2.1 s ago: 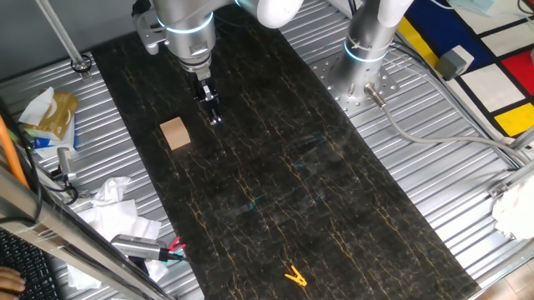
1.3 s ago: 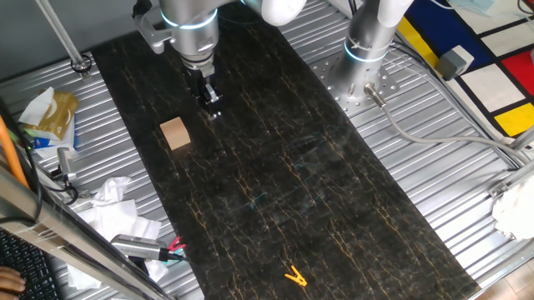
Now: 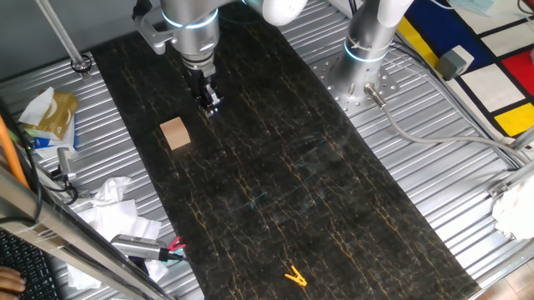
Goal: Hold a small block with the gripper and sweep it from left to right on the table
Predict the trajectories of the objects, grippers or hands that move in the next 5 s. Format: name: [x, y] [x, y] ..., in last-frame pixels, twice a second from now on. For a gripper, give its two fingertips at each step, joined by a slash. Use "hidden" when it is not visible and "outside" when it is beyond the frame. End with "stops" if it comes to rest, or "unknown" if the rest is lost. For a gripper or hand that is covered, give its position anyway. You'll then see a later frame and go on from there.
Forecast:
gripper: [207, 112]/[205, 110] [210, 115]/[202, 107] [210, 116]/[202, 106] [212, 117]/[200, 104] stops

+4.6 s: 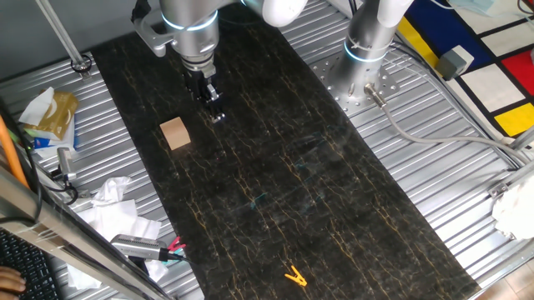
gripper: [214, 119]/[197, 100] [214, 119]/[197, 100] [214, 119]/[197, 100] [214, 120]/[197, 101] [214, 120]/[197, 101] [213, 121]/[196, 102] [211, 123]/[194, 104] [211, 123]/[195, 104] [209, 124]/[193, 104] [204, 126]/[188, 106] [202, 127]/[186, 107]

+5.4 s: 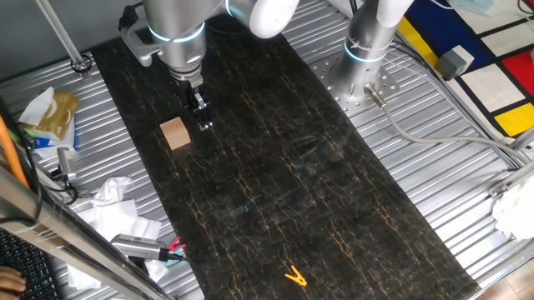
gripper: [202, 127]/[186, 107] [202, 127]/[186, 107] [201, 126]/[188, 111] [201, 128]/[188, 113] [203, 129]/[186, 109] [199, 128]/[187, 113] [199, 128]/[186, 113] [197, 128]/[185, 113] [194, 127]/[182, 112] [192, 127]/[179, 112] [189, 126]/[177, 112]

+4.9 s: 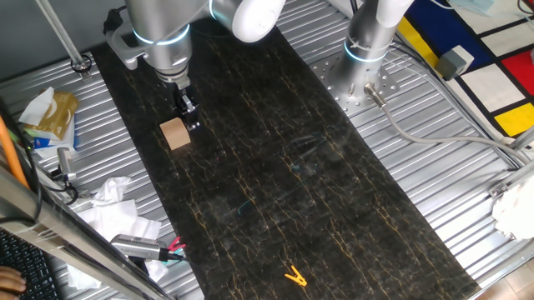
gripper: [190, 127]/[177, 112] [188, 126]/[175, 111] [183, 126]/[171, 112] [181, 126]/[169, 111] [178, 124]/[165, 110] [176, 124]/[164, 110] [173, 124]/[160, 110] [170, 123]/[157, 109] [167, 123]/[155, 109] stops

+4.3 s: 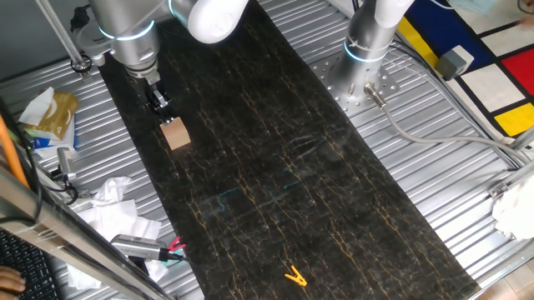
gripper: [165, 123]/[153, 109] [165, 122]/[153, 108] [163, 122]/[152, 108] [164, 122]/[153, 107] [164, 124]/[153, 109] [165, 123]/[154, 109] [169, 123]/[158, 108] [169, 125]/[158, 110] [169, 128]/[159, 113] [171, 131]/[161, 117] [172, 133]/[161, 118]

